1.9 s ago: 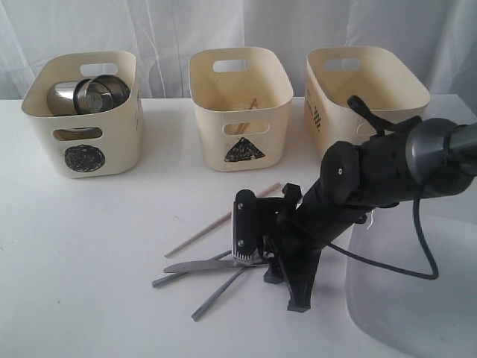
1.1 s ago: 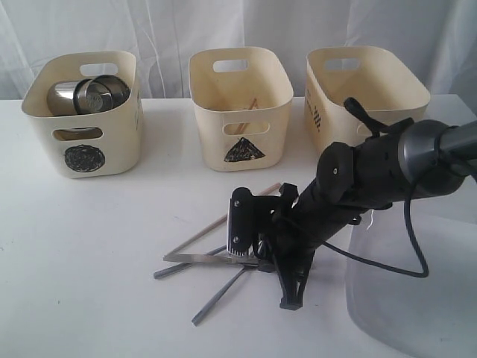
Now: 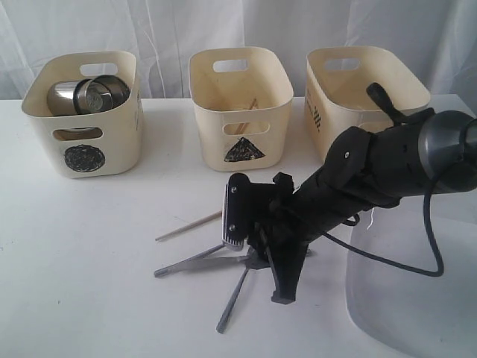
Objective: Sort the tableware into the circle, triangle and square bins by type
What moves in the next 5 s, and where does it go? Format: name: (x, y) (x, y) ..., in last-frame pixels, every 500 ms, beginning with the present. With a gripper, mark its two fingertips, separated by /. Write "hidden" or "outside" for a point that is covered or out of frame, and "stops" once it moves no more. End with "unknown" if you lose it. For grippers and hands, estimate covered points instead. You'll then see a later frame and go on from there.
metal knife: (236, 260) (240, 259) (245, 264) (249, 249) (214, 159) (228, 146) (241, 133) (250, 125) stops
robot's right gripper: (250, 265)/(251, 242) (255, 272)/(256, 249) (262, 286)/(263, 270) (272, 266)/(273, 257) (208, 145)/(214, 139) (233, 52)/(241, 48) (233, 67)/(250, 57) (276, 20)/(297, 13) (403, 93)/(403, 93) (225, 232)/(225, 232) (394, 342)/(394, 341)

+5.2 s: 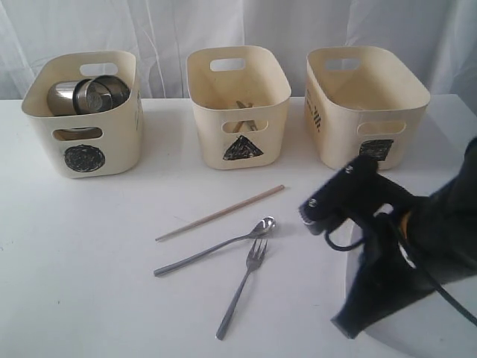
metal fork: (242, 287) (242, 287) (242, 287) (242, 287) (236, 279) (230, 271) (224, 263) (223, 74) (222, 66) hidden hidden
robot's right gripper: (375, 276)/(375, 276) (260, 280)/(260, 280) (197, 284)/(231, 275) (226, 283)/(259, 279) (243, 283)/(268, 278) (251, 285)/(254, 285) (220, 258)/(224, 257) (214, 33)/(217, 34) (223, 37)/(242, 40) (243, 121)/(259, 117) (228, 225)/(228, 218)

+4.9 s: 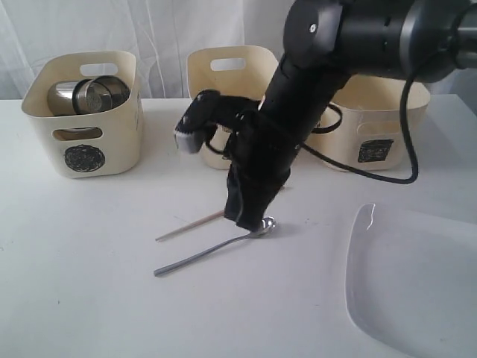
long metal spoon: (218, 247) (218, 247) (218, 247) (218, 247) (221, 249) (231, 217) (244, 164) (265, 46) (273, 46) (246, 114) (242, 127)
robot's right gripper: (231, 215)/(232, 212) (234, 266)/(228, 252) (221, 240)/(219, 226) (227, 249)/(227, 222) (235, 259)/(235, 254) (245, 259)/(245, 256) (253, 173)/(254, 170) (261, 51)/(264, 49) (265, 45)/(268, 43) (248, 42)/(264, 34) (227, 92)/(244, 81)

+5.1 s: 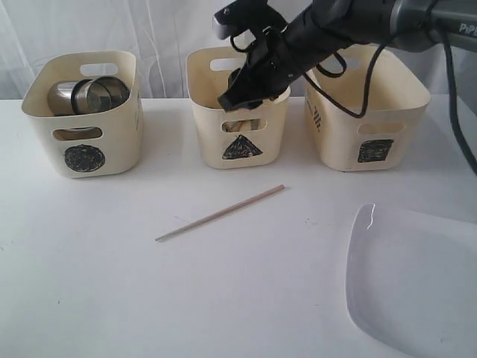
wooden chopstick: (221, 213) (221, 213) (221, 213) (221, 214) (231, 226) (227, 229) (195, 139) (227, 55) (247, 102) (238, 128) (237, 128)
robot's right gripper: (226, 111)/(242, 99) (216, 202)/(223, 187) (209, 209)/(214, 191) (200, 210)/(203, 191) (231, 221)/(230, 211) (234, 242)/(234, 239) (169, 162)/(171, 159) (252, 6)/(257, 6) (237, 44)/(254, 40) (258, 31)/(259, 31) outside

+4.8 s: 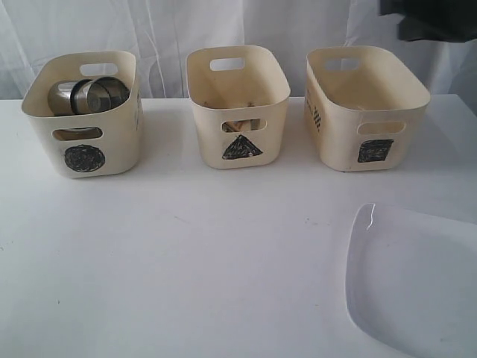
white square plate: (432, 285) (432, 285) (432, 285) (423, 289) (397, 296) (369, 293) (352, 283) (339, 271) (330, 273) (334, 273) (317, 277)
robot's right gripper: (400, 33)/(401, 33) outside outside outside (404, 249)/(427, 249) (393, 248)/(399, 249) (384, 234)/(391, 236) (375, 229)/(380, 231) (390, 215)/(395, 215) (394, 216)/(399, 216) (369, 204)/(370, 204)

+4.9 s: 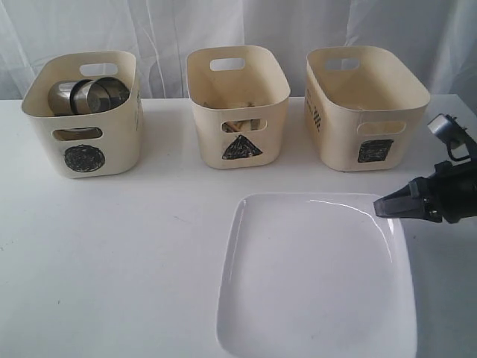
white square plate: (318, 278) (310, 271) (311, 197) (324, 136) (356, 94) (387, 53) (390, 62) (384, 80) stops
robot's right gripper: (375, 209)/(376, 209) (368, 199)/(370, 199) (375, 147)/(376, 147) (406, 19)/(408, 21) outside outside outside outside outside outside outside

